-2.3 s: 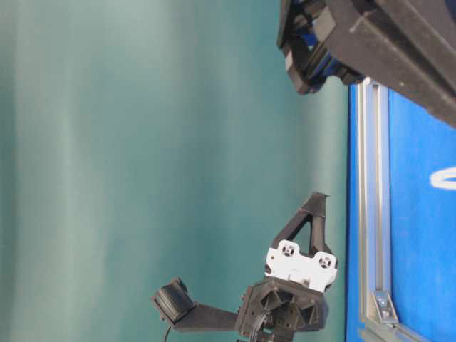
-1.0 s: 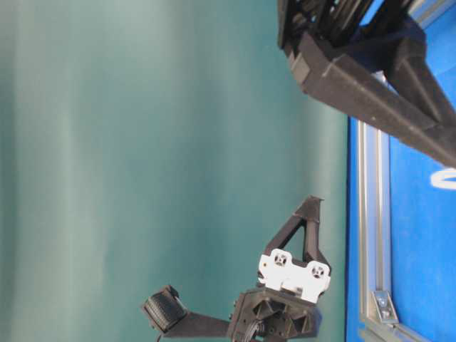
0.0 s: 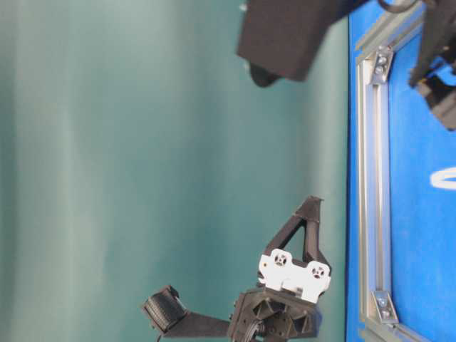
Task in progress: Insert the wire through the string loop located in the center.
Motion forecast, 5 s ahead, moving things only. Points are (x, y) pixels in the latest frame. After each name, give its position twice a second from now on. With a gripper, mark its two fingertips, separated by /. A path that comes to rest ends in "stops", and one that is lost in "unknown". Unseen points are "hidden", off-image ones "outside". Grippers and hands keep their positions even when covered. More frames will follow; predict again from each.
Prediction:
left gripper: (313, 197)/(318, 199) (314, 199)/(320, 201) (316, 201)/(322, 203) (317, 202)/(323, 204) (319, 204)/(324, 205) stops

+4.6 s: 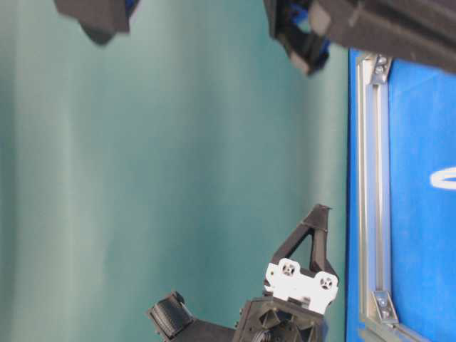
black USB wire: hidden hidden hidden (438, 122) (440, 120) (440, 120) (440, 120) (439, 123) (437, 141) (447, 188) (451, 213)
right gripper: outside outside outside (428, 71)/(439, 67) (429, 70)/(440, 66) (429, 70)/(440, 66) (429, 70)/(440, 66) (428, 72)/(440, 68) (428, 91)/(439, 87) (440, 147)/(450, 144) (445, 178)/(455, 174)

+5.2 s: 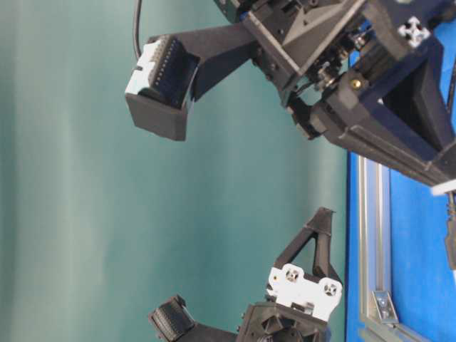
left gripper: (323, 208)/(330, 210) (354, 222)/(362, 224) (405, 243)/(417, 249) (426, 253)/(441, 262) (430, 250)/(449, 268) (437, 245)/(455, 273) (442, 243)/(455, 273) (447, 243)/(455, 271) (451, 242)/(455, 269) (452, 241)/(455, 266) (453, 246)/(455, 253)

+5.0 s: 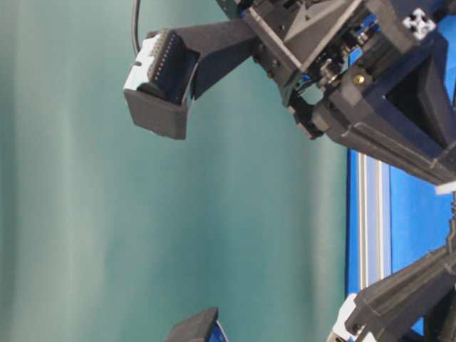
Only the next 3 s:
black USB wire: (453, 221) (453, 221) (453, 267) (454, 314) (443, 309) (431, 282) (430, 274)
right gripper: (448, 182)/(455, 179) (448, 182)/(455, 179) (445, 176)/(455, 162) (442, 169)/(455, 145) (441, 158)/(455, 130) (442, 152)/(455, 124) (442, 152)/(455, 124)

